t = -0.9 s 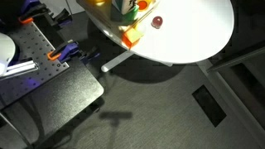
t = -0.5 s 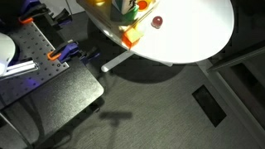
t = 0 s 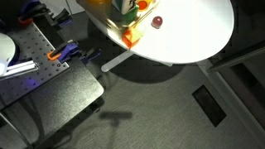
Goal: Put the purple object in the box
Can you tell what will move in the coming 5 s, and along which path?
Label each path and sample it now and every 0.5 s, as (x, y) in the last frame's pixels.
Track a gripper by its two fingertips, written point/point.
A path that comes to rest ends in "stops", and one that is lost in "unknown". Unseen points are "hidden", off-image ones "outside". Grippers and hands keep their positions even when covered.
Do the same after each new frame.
purple ball: (157, 22) (157, 22) (157, 22) (157, 22) (157, 22) (157, 22) (157, 22) (157, 22) (157, 22) (158, 22) (162, 17)
robot gripper: outside outside outside outside (164, 12)/(152, 0) (165, 17)/(152, 3) (166, 21)/(153, 7) (165, 25)/(154, 11) (163, 29)/(154, 15) (162, 28)/(155, 17) (165, 21)/(158, 12)

